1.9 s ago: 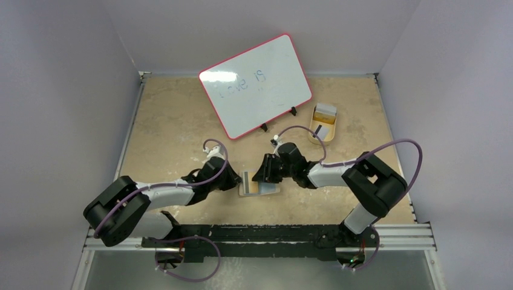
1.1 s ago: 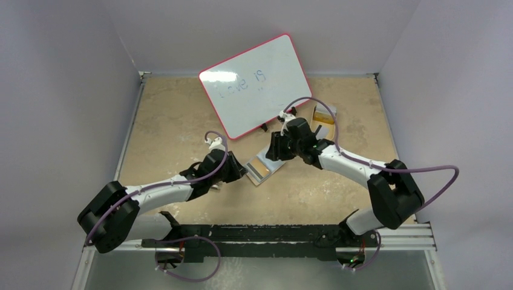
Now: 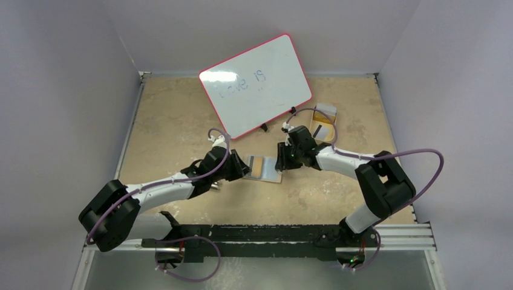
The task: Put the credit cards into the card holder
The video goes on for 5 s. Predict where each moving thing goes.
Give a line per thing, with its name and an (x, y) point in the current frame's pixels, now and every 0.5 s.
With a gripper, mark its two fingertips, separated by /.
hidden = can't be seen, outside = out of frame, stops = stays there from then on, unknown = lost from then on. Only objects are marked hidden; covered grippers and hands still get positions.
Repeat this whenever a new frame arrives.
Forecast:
gold credit card: (325, 116) (325, 116) hidden hidden hidden hidden hidden hidden hidden (279, 108) (262, 133)
silver credit card with black stripe: (325, 113) (325, 113) hidden hidden hidden hidden hidden hidden hidden (275, 107) (256, 135)
beige oval card tray: (323, 123) (323, 124) (323, 126) (323, 126) (323, 126) (323, 126) (324, 124) (325, 120) (325, 113) stops
robot's left gripper: (248, 170)/(251, 169) (244, 163)/(254, 161) (226, 156)/(240, 156) (213, 159)/(228, 160) (213, 159)/(228, 160) (213, 159)/(228, 159) (212, 158)/(228, 159) (212, 158)/(227, 159) (212, 158)/(228, 159) (225, 159)/(236, 158) (237, 150)/(243, 147)
robot's right gripper: (276, 167)/(282, 166) (280, 132)/(289, 130) (315, 112)/(324, 107) (315, 121)/(322, 112) (317, 125)/(322, 114) (321, 118)/(326, 107) (325, 116)/(329, 108) (328, 111)/(329, 108) (325, 112)/(325, 112) (285, 107)/(285, 107) (265, 136)/(265, 136)

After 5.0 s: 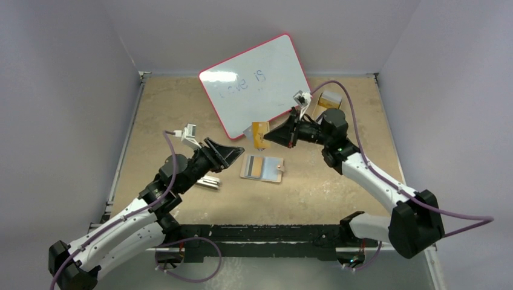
gold credit card: (261, 135) (264, 138) (266, 140) (266, 145) (264, 152) (256, 153) (231, 151) (214, 149) (209, 150) stops
silver credit card with black stripe: (255, 137) (256, 139) (260, 169) (267, 179) (267, 179) (267, 179) (267, 179) hidden hidden hidden hidden
robot's left gripper: (237, 151)/(243, 148) (240, 140)/(244, 138) (246, 137)/(250, 135) (245, 151)/(250, 149) (256, 154)/(258, 153) (256, 155)/(257, 155) (230, 149)/(231, 149) (208, 147)/(209, 146) (206, 150)/(207, 149) stops
robot's right gripper: (265, 135)/(265, 135) (267, 139)/(267, 139) (269, 140)/(269, 140) (269, 148)/(269, 148) (267, 154)/(267, 154) (266, 156)/(266, 155) (263, 149)/(270, 138) (261, 185)/(263, 170) (263, 188)/(261, 171) (266, 186)/(264, 168) (263, 183)/(260, 169)

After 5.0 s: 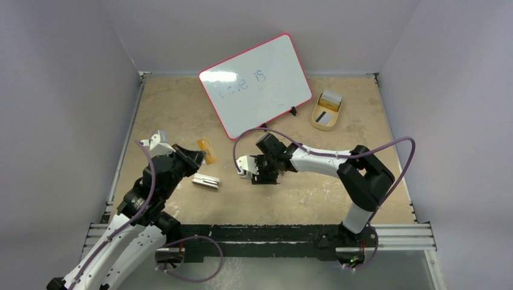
gold credit card: (207, 151) (207, 151) (210, 151) (240, 156) (257, 166) (258, 168) (261, 167) (264, 167) stops
silver credit card with black stripe: hidden hidden (270, 167) (275, 161) (281, 164) (280, 167) (282, 168) (284, 169) (293, 166) (286, 168) (287, 168)
robot's left gripper: (204, 152)/(204, 152) (204, 152)/(204, 152) (206, 151)/(207, 151) (237, 156)/(237, 155) (256, 164)/(256, 164) (256, 167)/(257, 167) (258, 166)/(259, 165) (261, 165)/(262, 165) (261, 165)/(262, 165) (263, 164)/(264, 164) (266, 166)/(267, 166)
robot's right gripper: (263, 182)/(261, 170) (263, 182)/(262, 170) (256, 164)/(259, 152) (266, 149)/(276, 144) (273, 157)/(283, 156) (273, 160)/(283, 159) (277, 163)/(287, 163) (278, 164)/(287, 164) (286, 159)/(295, 160) (281, 165)/(289, 166) (282, 164)/(289, 166)

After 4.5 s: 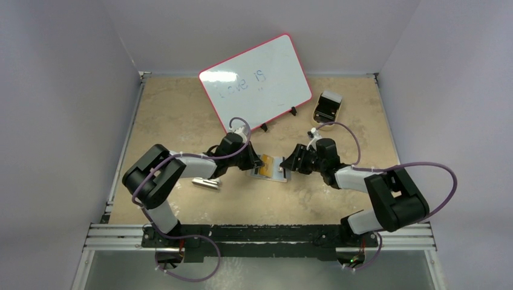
robot's left gripper: (263, 164)/(264, 164) (266, 166)/(267, 166) (267, 165)/(267, 165) (265, 167)/(266, 167) (268, 168)/(268, 168) (264, 165)/(270, 163) (259, 165)/(266, 163) (262, 165)/(269, 163) (266, 165)/(272, 163) (272, 168)/(278, 165) (261, 160)/(270, 157)

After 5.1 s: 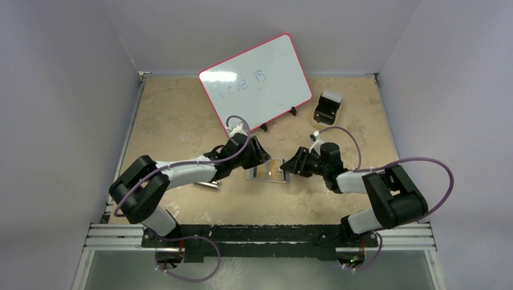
silver credit card with black stripe: (286, 170) (286, 170) (286, 170) (287, 170) (288, 170) (290, 170) (293, 166) (294, 160) (293, 159) (291, 160) (282, 161)
robot's left gripper: (260, 160)/(269, 157) (252, 162)/(262, 159) (252, 163)/(262, 160) (259, 163)/(268, 159) (265, 160)/(273, 155) (272, 159)/(280, 155) (271, 162)/(279, 158) (279, 149)/(285, 145) (286, 153)/(291, 150) (290, 152)/(290, 152) (277, 153)/(277, 153)
robot's right gripper: (281, 167)/(288, 168) (281, 167)/(288, 169) (281, 167)/(288, 169) (281, 167)/(288, 169) (281, 167)/(288, 169) (282, 167)/(289, 169) (289, 163)/(297, 164) (289, 157)/(297, 157) (288, 156)/(296, 156) (286, 158)/(294, 158) (278, 161)/(286, 158)

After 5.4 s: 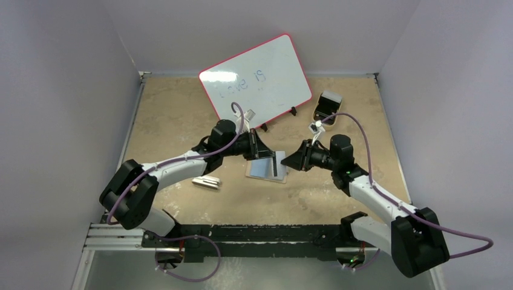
silver credit card with black stripe: (279, 163) (275, 163) (276, 157) (274, 156) (267, 161) (267, 166) stops
robot's left gripper: (275, 155)/(275, 155) (271, 158)/(274, 157) (271, 154)/(273, 153) (270, 152)/(270, 152) (263, 158)/(263, 158) (262, 164)/(262, 164) stops
robot's right gripper: (281, 161)/(282, 161) (279, 160)/(279, 160) (282, 154)/(282, 154) (285, 151)/(287, 151) (288, 156)/(294, 156) (287, 165)/(292, 166) stops

